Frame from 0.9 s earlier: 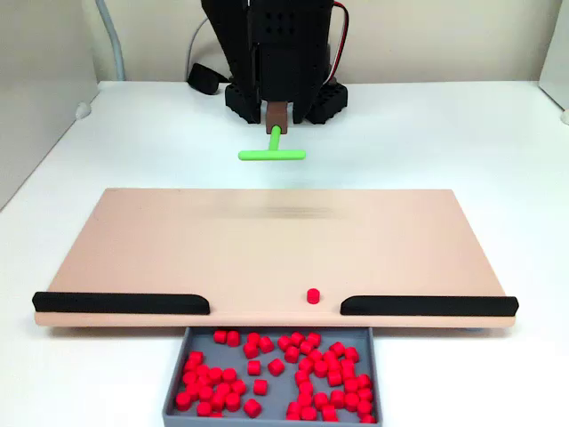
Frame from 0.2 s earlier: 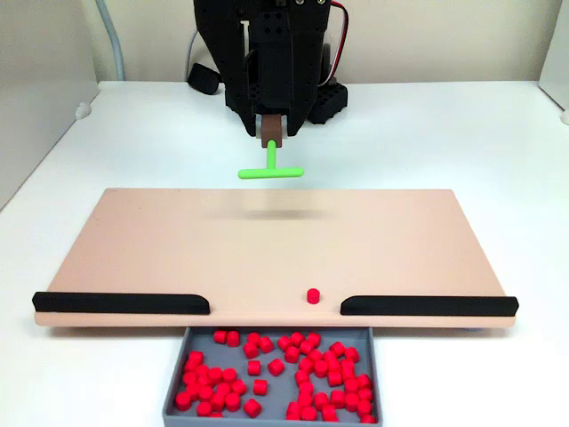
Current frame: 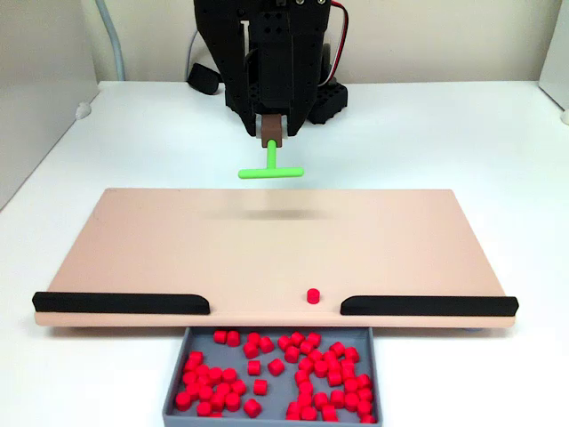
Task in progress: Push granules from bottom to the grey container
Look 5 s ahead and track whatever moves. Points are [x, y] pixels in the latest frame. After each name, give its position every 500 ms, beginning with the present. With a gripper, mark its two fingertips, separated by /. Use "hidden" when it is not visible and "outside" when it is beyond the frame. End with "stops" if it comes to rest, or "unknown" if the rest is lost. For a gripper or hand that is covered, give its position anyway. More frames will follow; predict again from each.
green T-shaped pusher with brown handle: [271, 150] [271, 150] [271, 150] [273, 155] [274, 162] [277, 186] [285, 222] [295, 248] [294, 283] [280, 270] [273, 177]
red cylindrical granule: [313, 296] [313, 296] [313, 296] [313, 296] [313, 296] [313, 296] [313, 296] [313, 300] [310, 324] [303, 350] [303, 350]
black robot gripper: [252, 135]/[292, 135] [252, 135]/[292, 135] [252, 135]/[292, 135] [254, 139]/[293, 139] [255, 147]/[294, 147] [259, 172]/[298, 172] [267, 205]/[306, 206] [274, 228]/[315, 229] [271, 260]/[315, 261] [257, 249]/[303, 249] [251, 162]/[295, 162]

